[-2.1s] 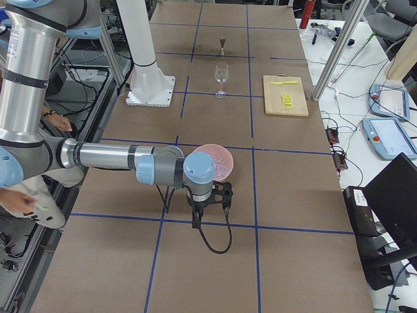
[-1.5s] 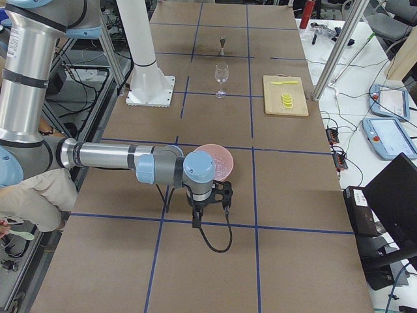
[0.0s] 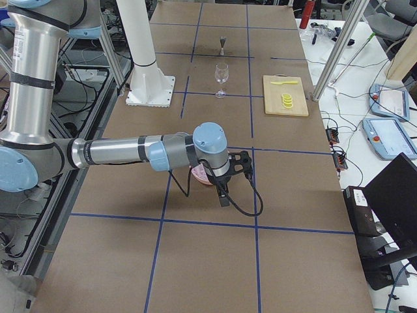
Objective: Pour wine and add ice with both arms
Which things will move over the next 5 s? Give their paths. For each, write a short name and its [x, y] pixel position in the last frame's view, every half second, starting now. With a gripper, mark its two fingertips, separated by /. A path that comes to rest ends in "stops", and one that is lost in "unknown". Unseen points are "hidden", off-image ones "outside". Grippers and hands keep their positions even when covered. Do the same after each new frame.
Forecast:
robot's left gripper: outside [246, 7]/[239, 12] [240, 21]/[235, 27] [230, 30]/[227, 37] [226, 36]/[223, 43] [225, 43]/[222, 50] [226, 46]/[224, 51] [225, 48]/[224, 51] [224, 49]/[223, 52] [224, 49]/[223, 50] [224, 47]/[223, 49]

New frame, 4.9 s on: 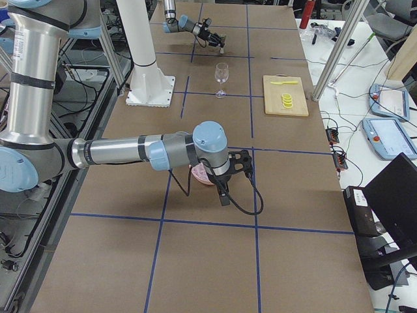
steel jigger: [222, 44] [223, 47] [223, 50] [223, 53] [223, 55] [225, 54] [227, 52] [229, 49] [230, 46] stops
robot's left gripper: [224, 47]/[223, 49] [225, 46]/[224, 48] [225, 52]/[224, 53] [226, 56]/[225, 58] [227, 60]/[225, 63] [229, 57]/[227, 61] [230, 53]/[229, 57] [232, 50]/[231, 53] [232, 47]/[232, 50] [232, 46]/[231, 49] [233, 41]/[232, 45]

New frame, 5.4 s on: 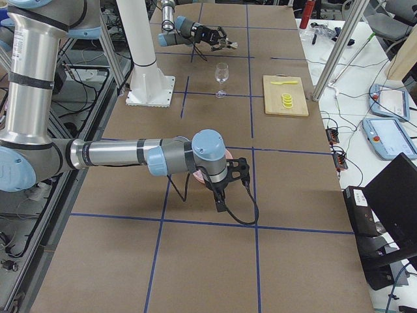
steel jigger: [229, 44] [224, 36] [221, 31] [221, 35] [222, 39] [223, 41] [223, 43] stops
robot's left gripper: [232, 45]/[230, 49] [227, 41]/[225, 44] [223, 32]/[221, 34] [223, 38]/[221, 39] [224, 42]/[223, 43] [226, 46]/[225, 48] [226, 48]/[225, 49] [225, 49]/[224, 51] [225, 48]/[222, 52] [225, 44]/[220, 50] [228, 35]/[224, 41]

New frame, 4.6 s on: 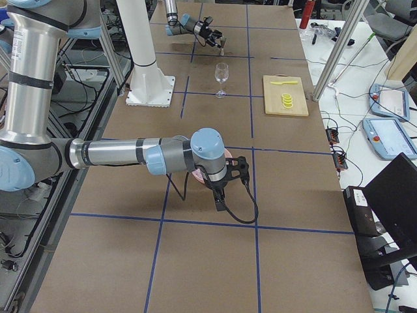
robot's left gripper: [225, 43]/[221, 49] [228, 34]/[224, 40] [235, 30]/[231, 37] [248, 20]/[242, 28] [247, 13]/[242, 21] [237, 6]/[234, 12] outside/[229, 4] stops
robot's right gripper: [219, 185]/[222, 207] [219, 184]/[222, 207] [219, 184]/[222, 207] [219, 184]/[222, 207] [219, 185]/[222, 207] [219, 185]/[222, 207] [221, 182]/[223, 204] [226, 162]/[226, 182] [223, 149]/[222, 167] [216, 152]/[214, 167] [210, 157]/[209, 170]

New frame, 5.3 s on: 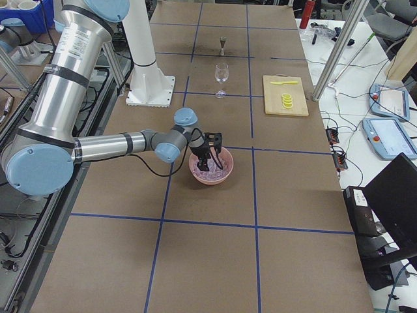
clear ice cube: [204, 170] [205, 165] [209, 155] [217, 132] [225, 103] [224, 82] [221, 64] [220, 63] [220, 68] [221, 74] [222, 78]
robot's right gripper: [209, 159]/[208, 171] [209, 164]/[209, 168] [213, 153]/[213, 157] [219, 129]/[219, 133] [227, 101]/[227, 104] [224, 70]/[223, 73] [221, 60]/[221, 63] [221, 61]/[220, 64] [221, 60]/[220, 65] [222, 58]/[220, 69] [231, 80]/[232, 91]

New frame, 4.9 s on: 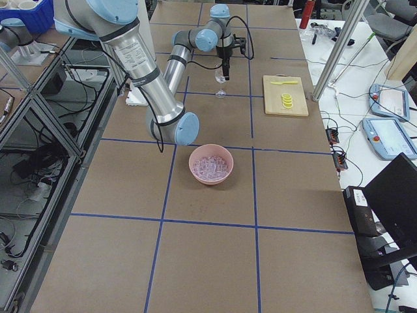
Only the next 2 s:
robot's right gripper: [228, 70]/[228, 81] [236, 113]/[242, 125] [229, 161]/[234, 179] [212, 192]/[212, 214] [208, 197]/[207, 219]

